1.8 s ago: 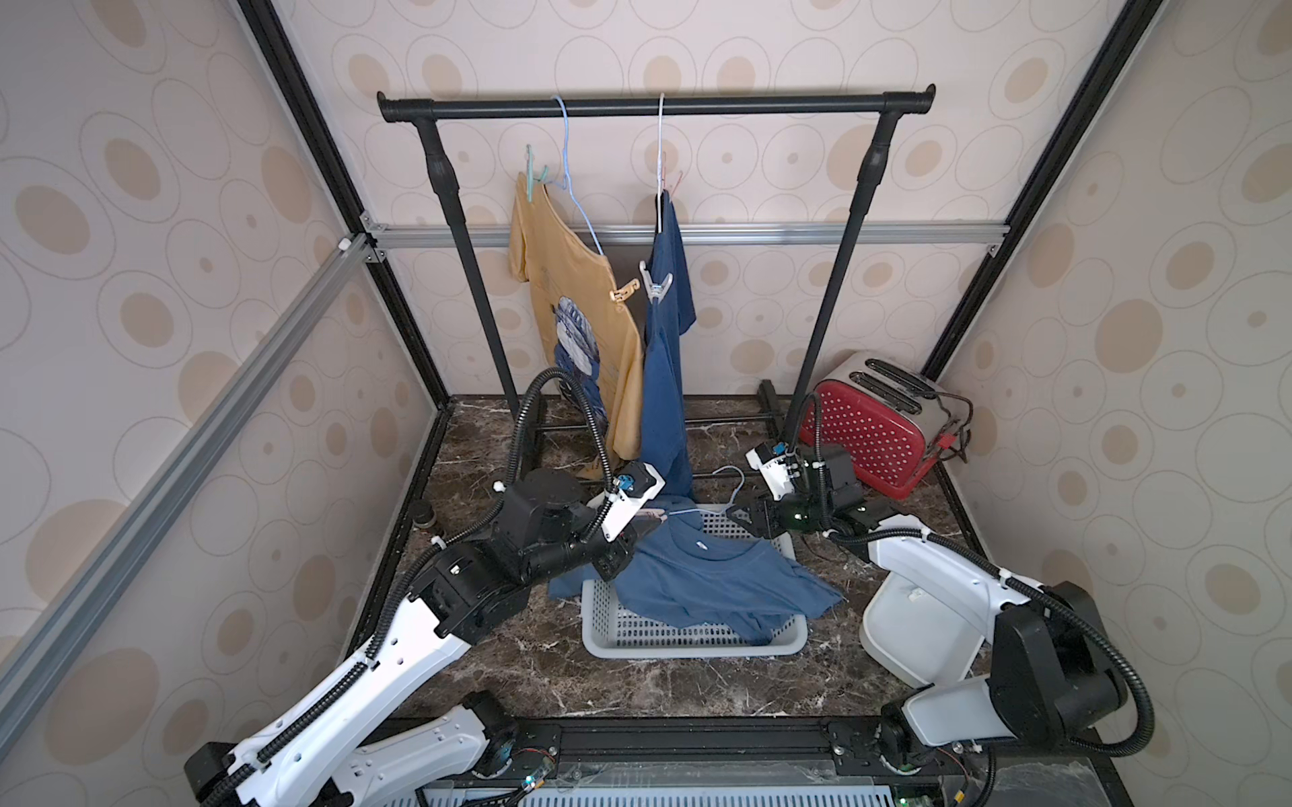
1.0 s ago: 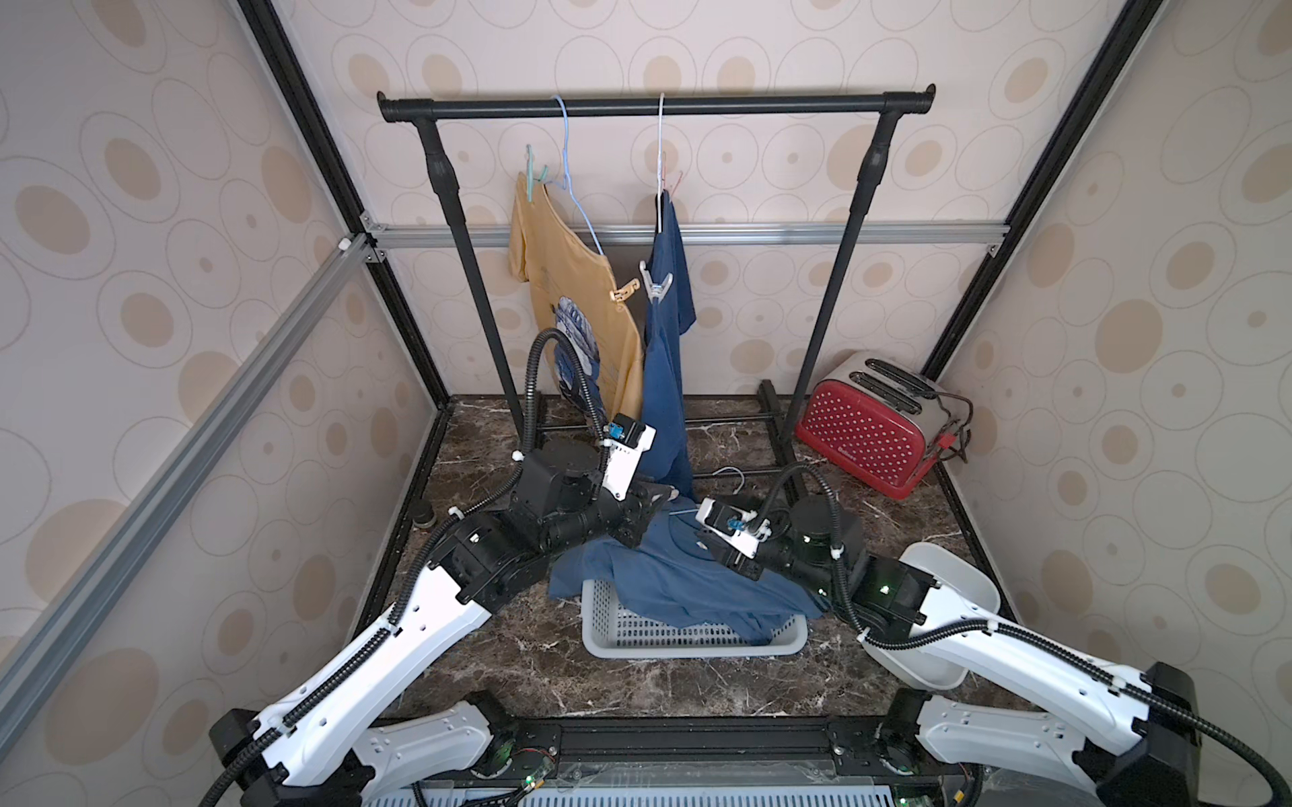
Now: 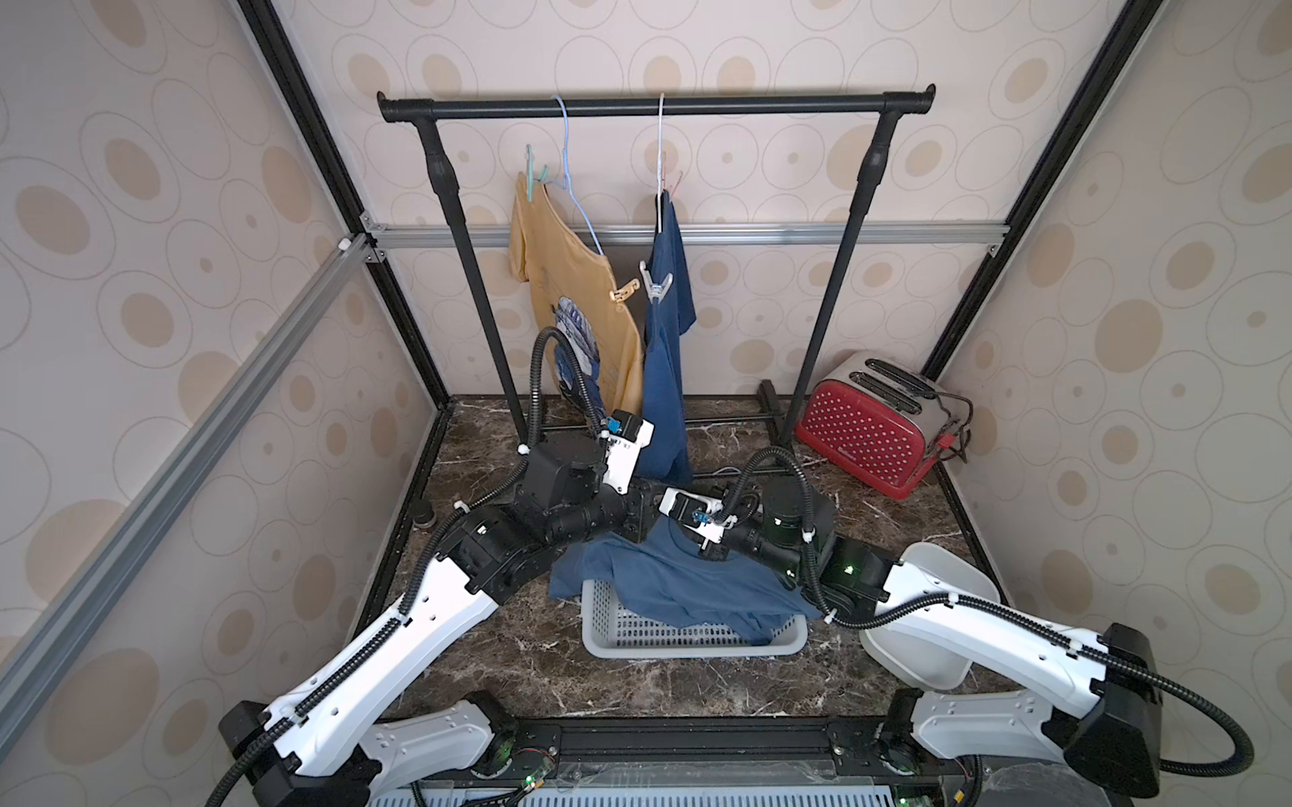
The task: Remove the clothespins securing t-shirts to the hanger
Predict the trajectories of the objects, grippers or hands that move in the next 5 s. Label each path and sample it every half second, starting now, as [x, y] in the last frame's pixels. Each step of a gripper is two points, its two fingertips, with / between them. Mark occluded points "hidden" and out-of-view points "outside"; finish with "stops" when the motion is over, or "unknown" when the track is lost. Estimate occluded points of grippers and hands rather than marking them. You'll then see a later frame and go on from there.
robot's left gripper: [662, 487]/[675, 491] [660, 484]/[680, 490] [650, 478]/[685, 488] [639, 473]/[674, 481] [651, 493]/[683, 505] [649, 500]/[679, 520] [649, 500]/[679, 520] [649, 502]/[680, 521] [650, 504]/[681, 524] [640, 499]/[675, 520] [626, 508]/[665, 526]
robot's right gripper: [667, 504]/[674, 485] [668, 498]/[671, 491] [685, 499]/[688, 492] [732, 505]/[735, 498] [806, 511]/[810, 506] [902, 559]/[908, 555] [928, 609]/[934, 606] [918, 613]/[931, 606] [925, 586]/[945, 576] [944, 478]/[974, 474] [822, 491]/[851, 489]

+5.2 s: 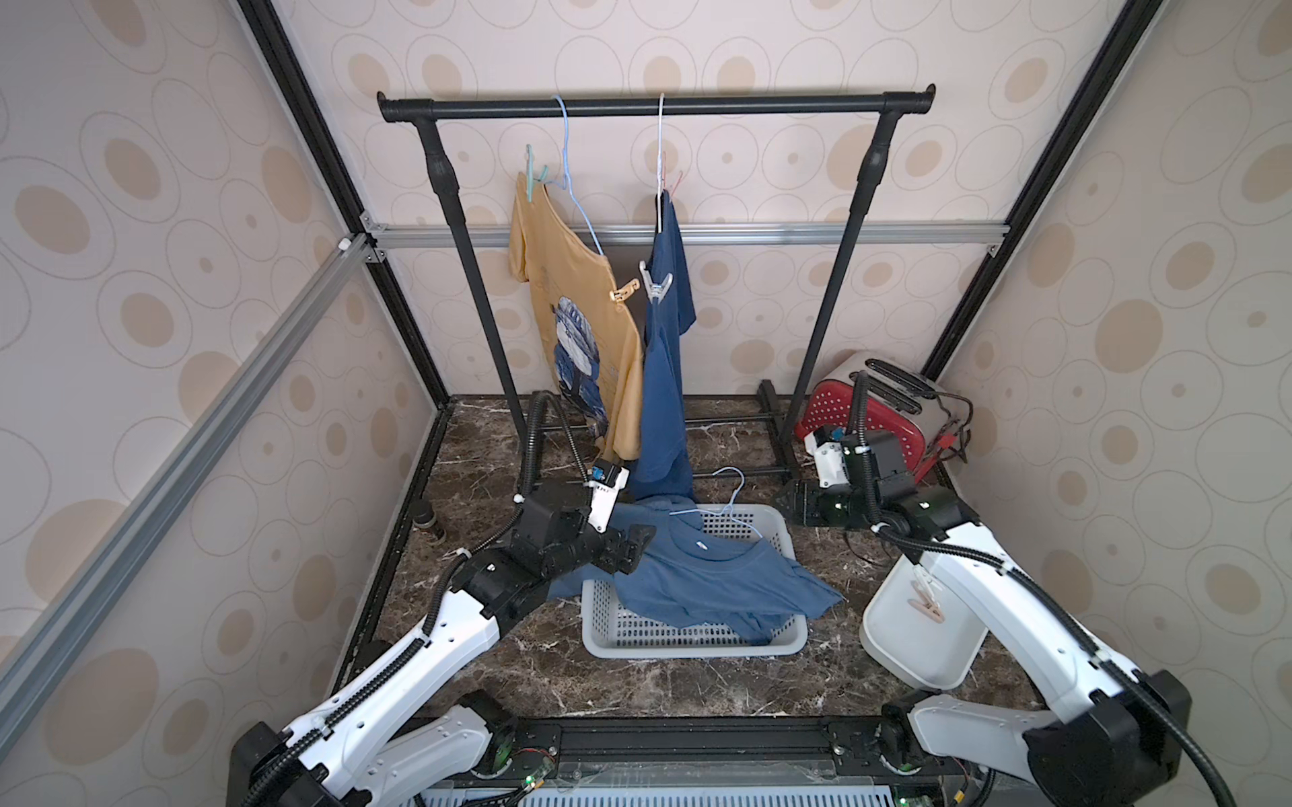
slate blue t-shirt: [698, 575] [698, 575] [698, 575] [698, 573] [702, 571] [715, 570] [724, 569] [727, 569] [721, 563] [711, 553] [707, 539]
light blue wire hanger: [707, 527] [707, 527] [707, 527] [705, 525] [709, 516] [722, 511] [731, 509] [735, 506] [743, 502] [751, 500] [757, 476]
robot's left gripper: [615, 511]/[656, 529] [599, 514]/[641, 530] [598, 517]/[641, 533] [593, 518]/[638, 534] [591, 509]/[638, 530] [583, 490]/[629, 527] [584, 487]/[619, 521] [605, 507]/[620, 525] [601, 498]/[601, 498] [584, 478]/[584, 478] [578, 466]/[578, 466]
robot's right gripper: [777, 498]/[802, 499] [726, 499]/[746, 502] [713, 499]/[731, 504] [711, 504]/[717, 506] [717, 493]/[717, 493] [735, 483]/[736, 482] [739, 489]/[739, 488] [740, 485]/[741, 484] [753, 482]/[754, 481] [768, 483]/[768, 482] [792, 461]/[792, 460]

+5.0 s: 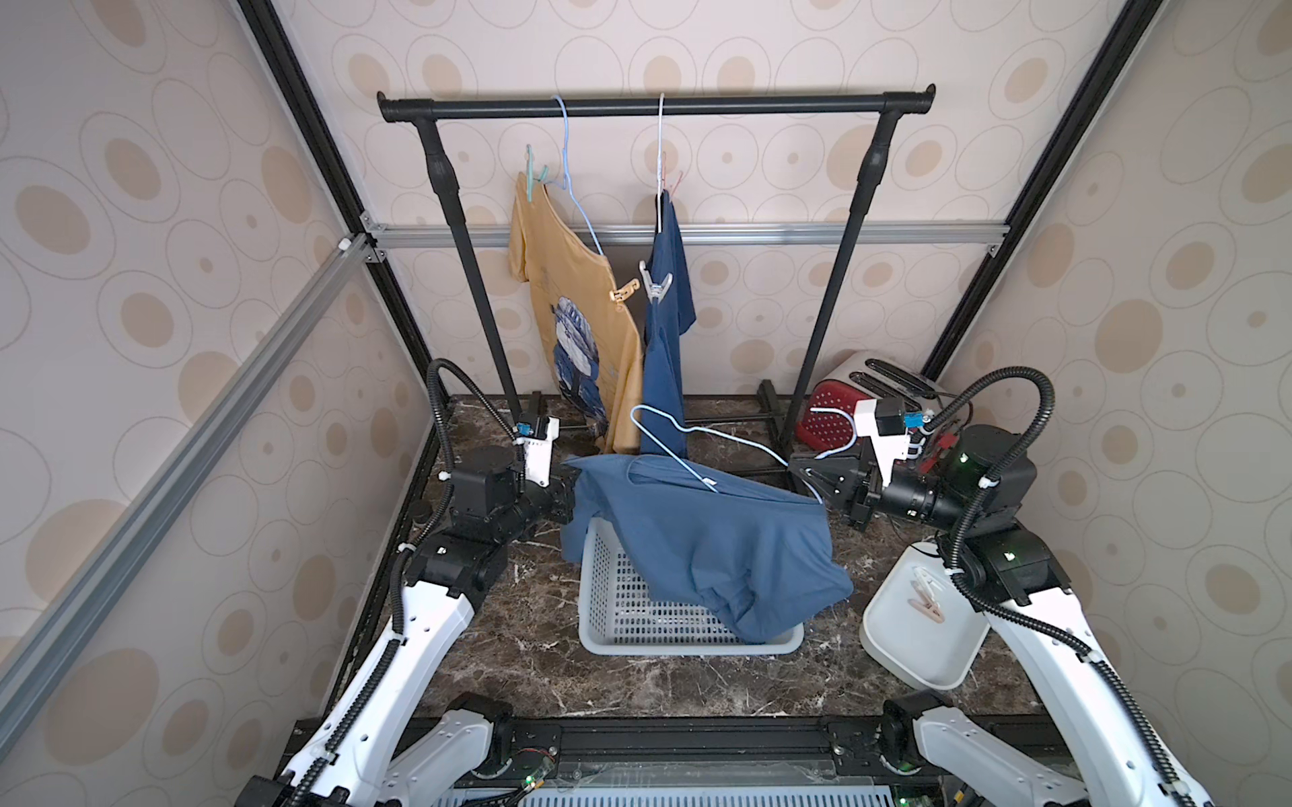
slate blue t-shirt: [707, 539] [689, 538] [670, 547] [675, 557] [702, 569] [706, 572] [699, 577] stops
light blue wire hanger: [757, 476] [704, 445] [660, 411] [685, 389] [763, 371] [777, 373] [780, 381] [782, 407] [787, 444] [793, 475] [797, 489]
pink clothespin: [670, 184] [670, 184] [670, 184] [669, 182] [666, 180] [640, 178] stops
white clothespin: [654, 284] [654, 284] [654, 284] [659, 284] [672, 284] [696, 281] [701, 282] [693, 283] stops
robot's left gripper: [578, 466]/[578, 466] [572, 460]/[572, 460] [581, 459]/[582, 459] [648, 483]/[648, 483] [757, 516]/[757, 516] [780, 516]/[780, 516] [706, 551]/[706, 551] [694, 560]/[708, 569] [672, 545]/[712, 571] [641, 519]/[684, 537] [631, 529]/[671, 563]
robot's right gripper: [792, 461]/[792, 460] [728, 435]/[728, 434] [695, 392]/[696, 391] [722, 382]/[722, 381] [800, 373]/[801, 372] [816, 367]/[817, 366] [818, 377]/[819, 376] [822, 398]/[823, 397] [812, 429]/[813, 428] [817, 464]/[818, 463] [815, 471]/[816, 470]

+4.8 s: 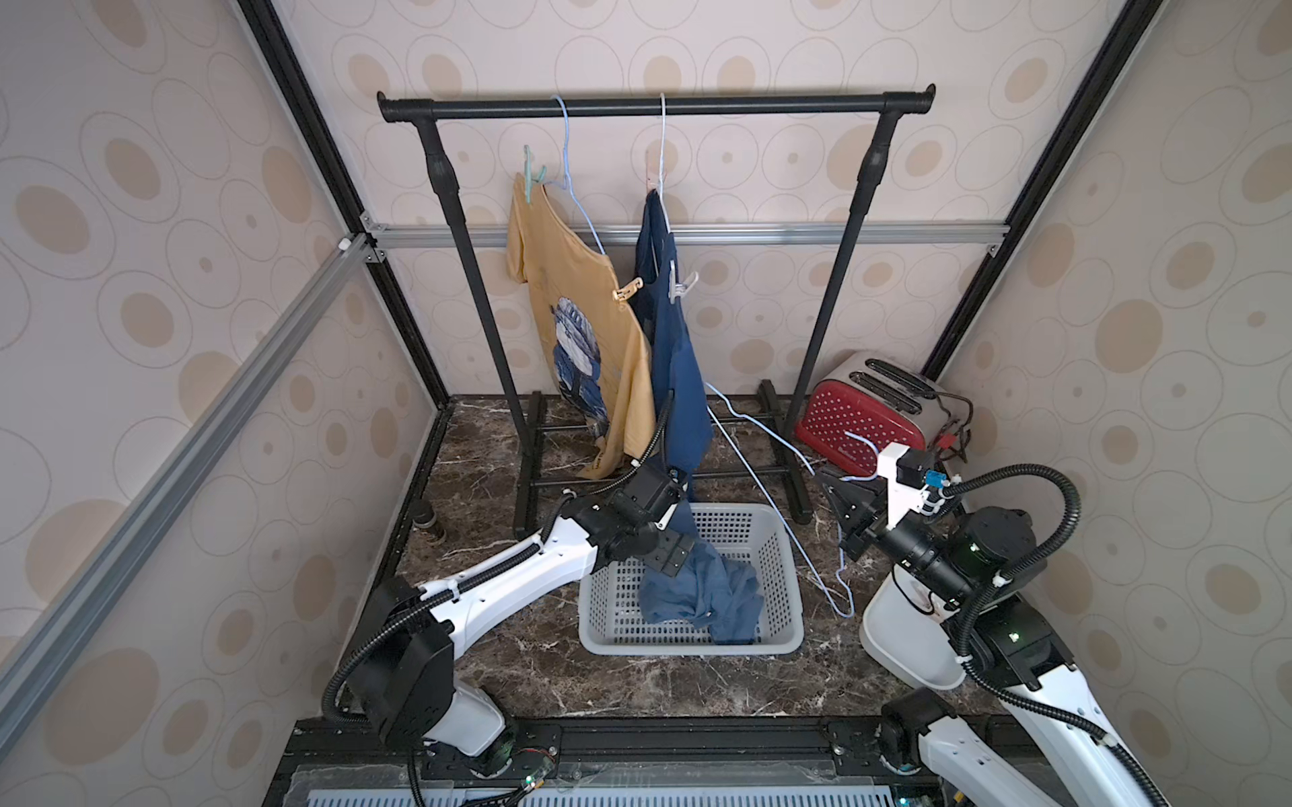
light blue wire hanger: [797, 488] [797, 490] [797, 488] [797, 487] [802, 484] [805, 481] [804, 477] [810, 476] [838, 492] [856, 529] [858, 543]
robot's left gripper: [641, 526]/[686, 549] [620, 530]/[650, 576] [617, 528]/[656, 551] [630, 516]/[661, 517] [637, 515]/[656, 512] [648, 513]/[648, 513] [644, 544]/[645, 544] [618, 555]/[652, 558] [625, 499]/[655, 528] [746, 446]/[758, 480] [819, 466]/[823, 484]
robot's right gripper: [818, 472]/[819, 471] [811, 470]/[812, 469] [812, 467]/[813, 466] [817, 467]/[818, 467] [821, 466]/[822, 465] [824, 464]/[825, 463] [823, 459]/[824, 458] [824, 458]/[826, 457] [853, 461]/[855, 460] [865, 491]/[866, 491] [860, 499]/[861, 499]

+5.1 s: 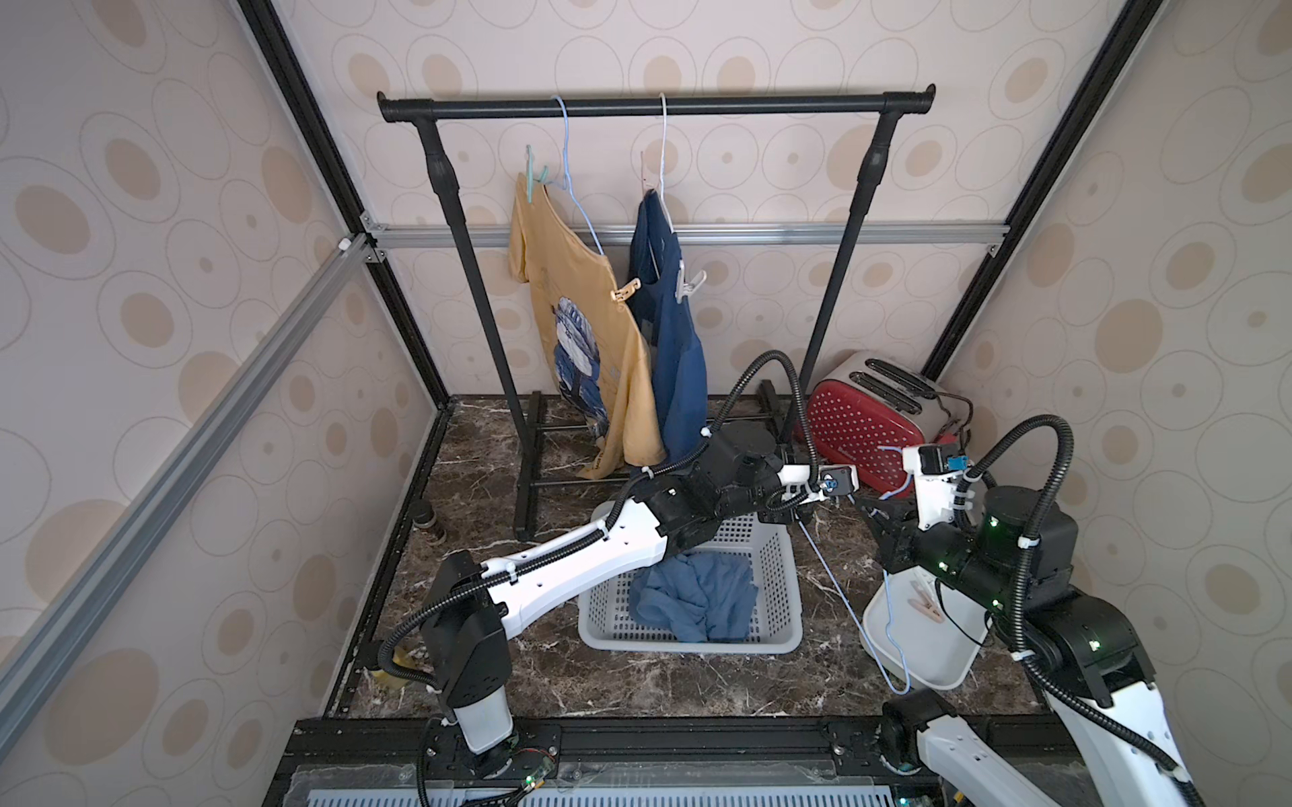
light blue wire hanger: [858, 545] [863, 555] [863, 554] [840, 523] [840, 522] [840, 520] [840, 515] [842, 486] [815, 334] [801, 204] [803, 198]
robot's left gripper: [822, 467]/[826, 485] [833, 493]/[834, 494] [823, 480]/[823, 481] [797, 461]/[797, 462] [797, 462]/[797, 463] [796, 461]/[796, 462] [793, 445]/[799, 472] [760, 436]/[777, 481] [724, 458]/[747, 501] [720, 464]/[745, 505] [714, 467]/[740, 508]
robot's right gripper: [858, 500]/[859, 499] [853, 501]/[854, 501] [863, 516]/[890, 509] [875, 572]/[892, 566] [878, 577]/[894, 572] [880, 574]/[884, 572] [880, 571]/[880, 571] [875, 538]/[875, 538] [850, 380]/[851, 380] [824, 289]/[824, 289] [805, 280]/[814, 280]

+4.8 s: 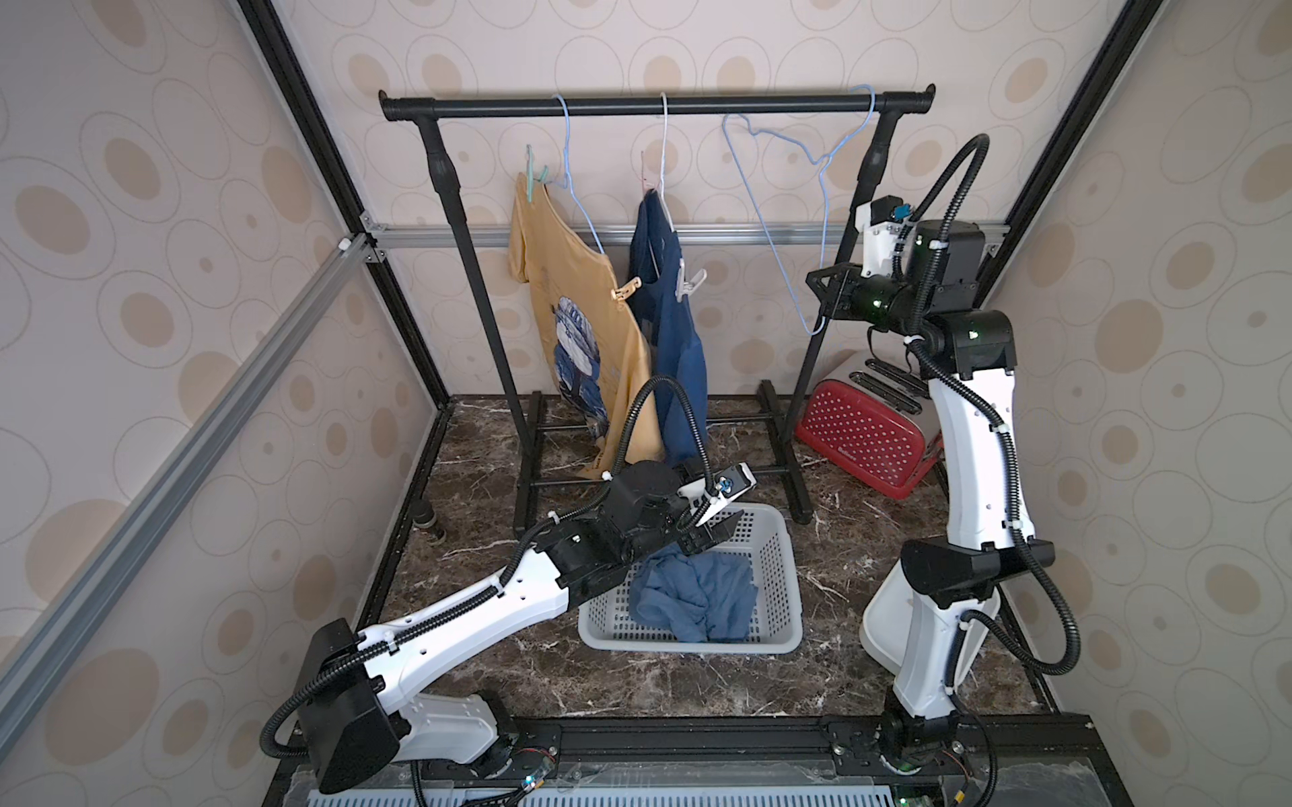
light blue wire hanger: [797, 194] [815, 208] stops
navy Mickey t-shirt: [668, 347] [668, 347] [668, 347] [668, 347] [668, 347] [670, 347] [669, 345] [677, 337] [707, 336] [740, 345] [767, 360]
white wire hanger: [664, 214] [664, 214] [664, 214] [664, 214] [664, 214] [664, 214] [657, 214] [664, 202] [701, 194] [751, 198] [801, 210]
pink clothespin: [648, 176] [648, 176] [648, 176] [648, 176] [648, 176] [645, 176] [625, 179] [622, 166] [641, 148] [663, 139] [685, 132]
white clothespin: [688, 282] [688, 282] [688, 282] [688, 282] [687, 282] [689, 280] [697, 277] [718, 263] [778, 262] [859, 283] [942, 314]
robot's left gripper: [715, 469]/[741, 509] [713, 466]/[739, 507] [708, 464]/[736, 505] [681, 475]/[712, 516] [656, 482]/[691, 521] [644, 483]/[681, 522] [638, 483]/[676, 521] [640, 485]/[677, 523] [635, 481]/[674, 519] [605, 476]/[651, 506] [578, 470]/[629, 497]
robot's right gripper: [809, 278]/[810, 278] [808, 291]/[846, 290] [820, 348]/[876, 328] [742, 362]/[790, 329] [665, 352]/[703, 326] [682, 314]/[698, 307] [695, 302]/[696, 302] [714, 290]/[714, 290] [768, 280]/[768, 280] [841, 323]/[841, 322] [970, 336]/[970, 336]

